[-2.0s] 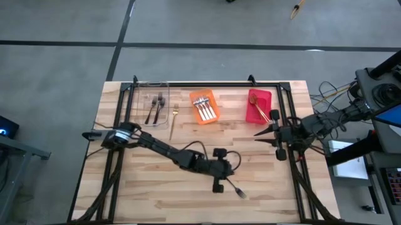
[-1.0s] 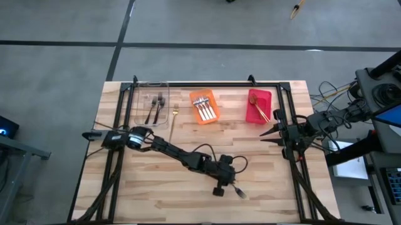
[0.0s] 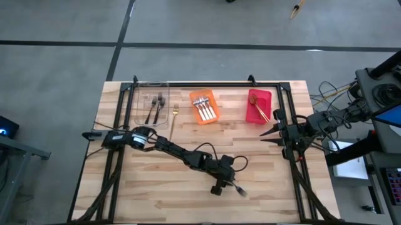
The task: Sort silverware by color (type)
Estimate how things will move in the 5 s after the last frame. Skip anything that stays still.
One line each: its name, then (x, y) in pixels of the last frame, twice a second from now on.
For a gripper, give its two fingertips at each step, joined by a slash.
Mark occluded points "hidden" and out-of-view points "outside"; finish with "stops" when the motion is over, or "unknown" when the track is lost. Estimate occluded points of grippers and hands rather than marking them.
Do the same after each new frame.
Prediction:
black fork: (233, 184) (234, 182) (233, 179) (233, 175) (228, 166) (214, 147) (185, 123) (157, 103) (153, 103) (150, 101) (150, 101)
robot's left gripper: (234, 181)/(233, 185) (233, 181)/(233, 182) (233, 180)/(233, 180) (233, 176)/(233, 176) (229, 166)/(229, 166) (216, 146)/(216, 146) (188, 120)/(188, 120) (161, 100)/(161, 100) (153, 101)/(153, 101) (149, 100)/(149, 100) (149, 100)/(149, 100)

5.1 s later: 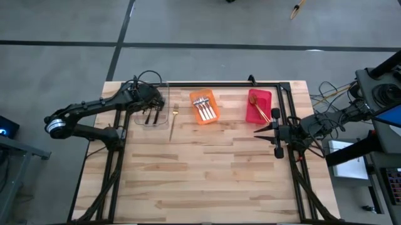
black fork: (150, 101) (150, 103) (150, 104) (150, 106) (150, 106) (151, 109) stops
robot's left gripper: (149, 100)/(149, 100) (150, 102)/(150, 102) (150, 105)/(150, 105) (150, 106)/(150, 106) (150, 106)/(150, 106) (149, 106)/(150, 106) (153, 110)/(154, 110) (158, 104)/(159, 104) (157, 103)/(158, 104) (153, 99)/(154, 99) (154, 101)/(155, 102)
robot's right gripper: (254, 136)/(253, 133) (254, 136)/(253, 133) (254, 136)/(254, 133) (254, 136)/(254, 133) (254, 136)/(253, 133) (254, 136)/(253, 133) (254, 136)/(254, 133) (254, 136)/(254, 133) (254, 134)/(253, 130) (254, 134)/(253, 130) (248, 121)/(249, 118)

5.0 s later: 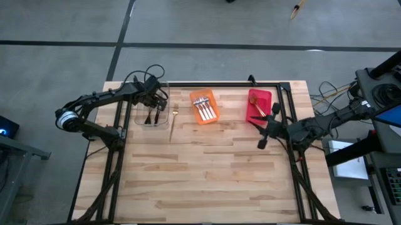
robot's right gripper: (248, 121)/(249, 118) (244, 117)/(246, 114) (245, 117)/(246, 114) (244, 116)/(246, 113) (245, 114)/(246, 111) (245, 104)/(246, 102) stops

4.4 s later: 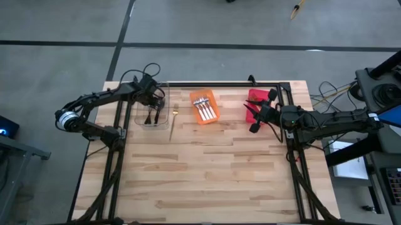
robot's left gripper: (152, 100)/(156, 102) (151, 103)/(155, 105) (150, 106)/(154, 108) stops

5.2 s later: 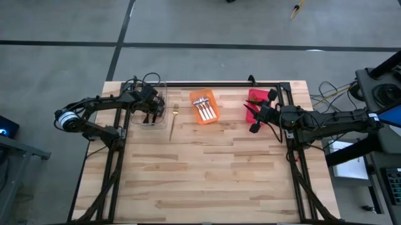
robot's left gripper: (153, 108)/(155, 109) (152, 108)/(155, 109) (152, 108)/(155, 109) (154, 108)/(154, 108) (151, 105)/(152, 105) (151, 105)/(151, 105) (151, 106)/(152, 106) (156, 103)/(158, 103) (163, 103)/(165, 104) (179, 107)/(180, 109) (188, 125)/(189, 127)
robot's right gripper: (244, 104)/(245, 101) (244, 104)/(245, 101) (244, 104)/(245, 101) (244, 104)/(245, 101) (244, 104)/(245, 101) (244, 104)/(245, 101) (244, 104)/(245, 101) (244, 104)/(245, 101) (244, 104)/(245, 101) (244, 105)/(245, 103) (238, 120)/(239, 117)

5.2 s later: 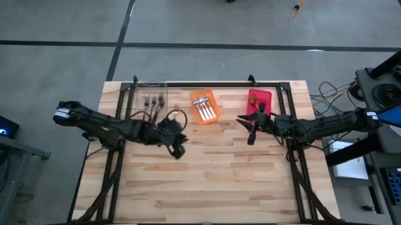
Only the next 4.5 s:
gold fork: (174, 122) (174, 122) (174, 122) (174, 122) (174, 122) (174, 122) (174, 122) (174, 122) (178, 124) (182, 125)
robot's left gripper: (187, 136)/(189, 138) (182, 149)/(183, 151) (180, 151)/(181, 154) (178, 150)/(179, 152) (174, 144)/(175, 146) (171, 137)/(172, 139) (168, 126)/(170, 128) (168, 125)/(170, 127) (168, 125)/(170, 127) (163, 115)/(164, 116)
robot's right gripper: (236, 119)/(237, 117) (222, 120)/(222, 118) (205, 124)/(206, 122) (197, 136)/(198, 133) (184, 139)/(185, 136) (173, 139)/(174, 136) (170, 133)/(171, 131) (167, 139)/(167, 137) (174, 143)/(175, 140) (191, 144)/(192, 142)

